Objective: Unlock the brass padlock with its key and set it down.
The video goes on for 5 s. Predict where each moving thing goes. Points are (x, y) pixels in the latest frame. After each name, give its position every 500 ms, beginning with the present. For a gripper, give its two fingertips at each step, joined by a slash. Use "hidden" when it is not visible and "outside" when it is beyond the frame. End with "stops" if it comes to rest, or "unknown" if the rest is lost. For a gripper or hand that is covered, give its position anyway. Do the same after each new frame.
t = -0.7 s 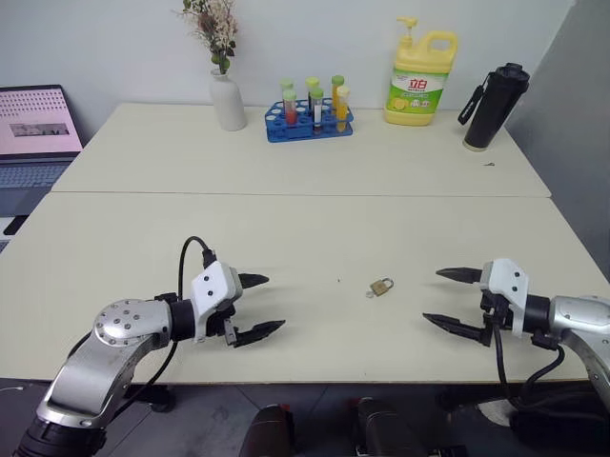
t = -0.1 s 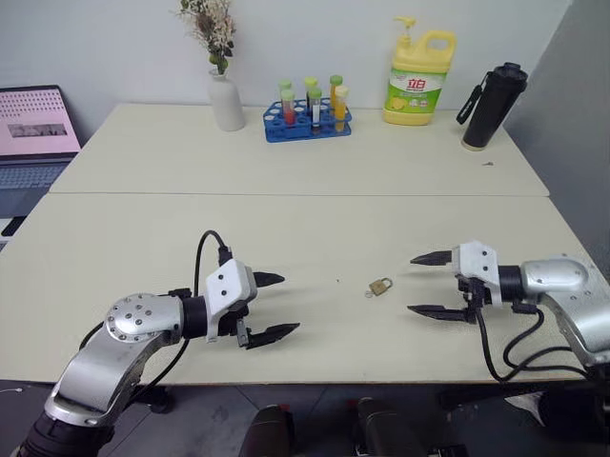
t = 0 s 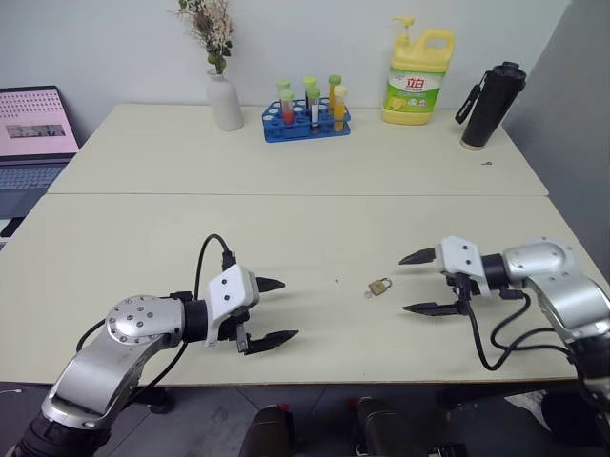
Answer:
brass padlock: (381, 287) (381, 287) (381, 284) (384, 263) (390, 233) (379, 228) (375, 227) stops
small silver key: (371, 293) (371, 293) (370, 290) (370, 265) (374, 232) (363, 228) (359, 227) (359, 229) stops
left gripper: (286, 285)/(299, 331) (293, 287)/(306, 337) (299, 284)/(311, 334) (301, 253)/(320, 293) (331, 216)/(352, 249) (353, 210)/(371, 241) (356, 218)/(368, 244) (358, 224)/(365, 239) (361, 229)/(363, 234) (362, 230)/(363, 234) (362, 223)/(367, 238)
right gripper: (398, 263)/(402, 308) (382, 270)/(389, 303) (370, 273)/(378, 295) (378, 256)/(380, 270) (386, 224)/(385, 240) (376, 219)/(374, 235) (372, 219)/(370, 235) (371, 220)/(369, 236) stops

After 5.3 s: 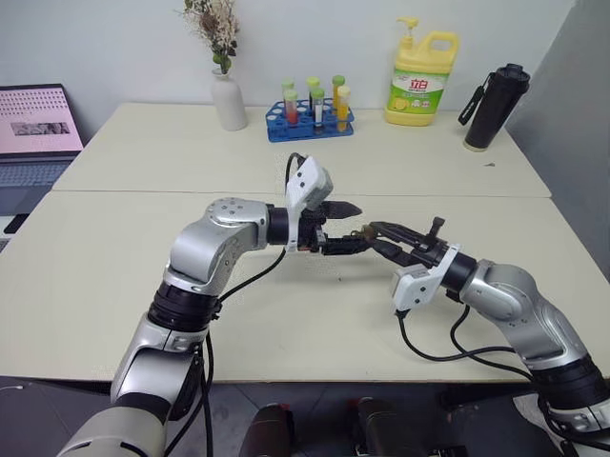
brass padlock: (373, 232) (371, 232) (369, 233) (369, 236) (370, 242) (370, 250) (370, 260) (365, 268) (359, 276) (349, 289) (347, 294)
small silver key: (356, 233) (355, 232) (353, 232) (352, 235) (352, 240) (352, 246) (352, 254) (347, 264) (341, 271) (332, 286) (331, 293)
left gripper: (362, 211)/(372, 244) (368, 224)/(373, 237) (369, 227)/(374, 235) (369, 231)/(373, 239) (368, 237)/(372, 244) (368, 244)/(371, 251) (369, 253)/(371, 262) (363, 261)/(366, 270) (356, 267)/(361, 276) (346, 281)/(353, 288) (344, 284)/(353, 292)
right gripper: (369, 224)/(368, 240) (366, 225)/(366, 242) (365, 225)/(364, 242) (368, 230)/(367, 243) (373, 236)/(372, 244) (373, 244)/(373, 248) (373, 256)/(373, 260) (378, 267)/(377, 276) (388, 278)/(387, 293) (386, 279)/(382, 312) (380, 281)/(374, 329)

